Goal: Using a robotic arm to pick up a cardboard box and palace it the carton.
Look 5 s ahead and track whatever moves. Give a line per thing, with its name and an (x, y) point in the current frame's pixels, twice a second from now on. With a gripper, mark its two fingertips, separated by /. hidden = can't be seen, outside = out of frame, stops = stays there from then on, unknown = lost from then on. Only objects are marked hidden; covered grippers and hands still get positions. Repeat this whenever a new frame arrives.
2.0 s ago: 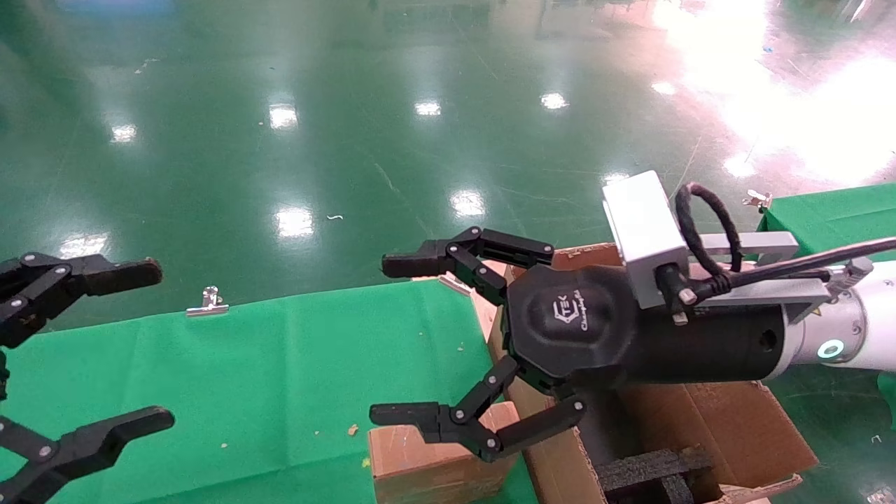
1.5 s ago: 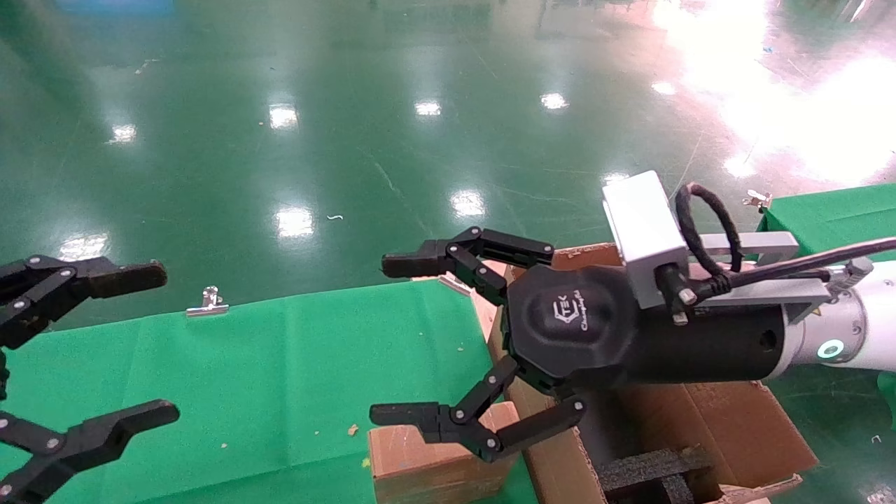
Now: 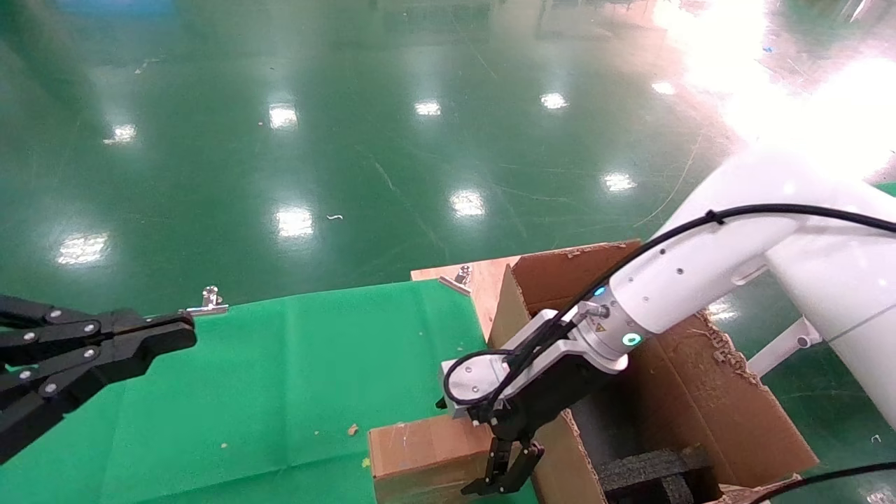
small cardboard box: (444, 459) (444, 459) (444, 459) (434, 437) (424, 388) (452, 277) (558, 269) (651, 299) (684, 332) (713, 358) (699, 360)
robot's left gripper: (57, 396)/(56, 386) (56, 405)/(53, 377) (48, 437)/(39, 354) (28, 470)/(17, 338) (18, 483)/(7, 333) stops
robot's right gripper: (452, 488)/(431, 421) (452, 487)/(431, 422) (446, 481)/(430, 431) (436, 467)/(429, 443) (417, 381)/(412, 365) (438, 275)/(434, 259) (554, 254)/(553, 239) (645, 283)/(649, 273) (679, 314)/(686, 309) (690, 334)/(698, 331) (678, 339)/(686, 336)

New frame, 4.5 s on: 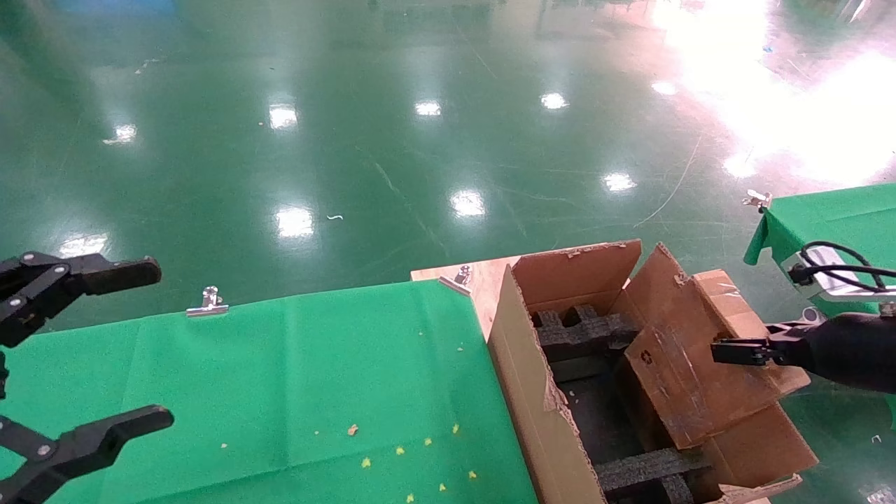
small cardboard box: (713, 358) (699, 360) (690, 368) (680, 377) (673, 385) (668, 391) (664, 397) (660, 399) (656, 398) (644, 410) (641, 413)
robot's right gripper: (690, 334)/(698, 331) (678, 339)/(686, 336) (671, 345)/(679, 342) (662, 351)/(669, 349) (652, 365)/(660, 363) (642, 387)/(649, 384) (635, 398)/(642, 396) (633, 399)/(642, 395) (630, 397)/(652, 387) (619, 363)/(653, 343) (574, 294)/(608, 261)

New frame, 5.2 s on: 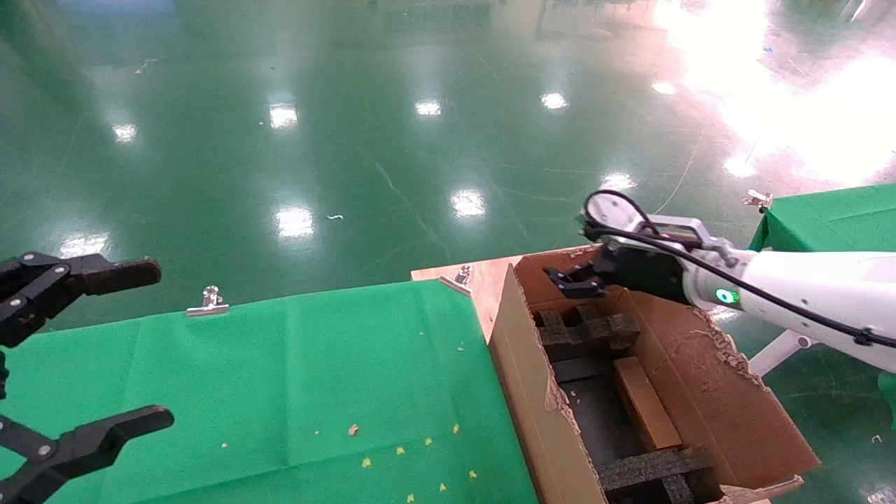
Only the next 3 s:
robot's right gripper: (546, 276)/(578, 238) (504, 261)/(533, 217) (481, 281)/(508, 238) (431, 319)/(457, 271) (378, 356)/(398, 290) (370, 402)/(376, 294) (377, 415)/(379, 295)

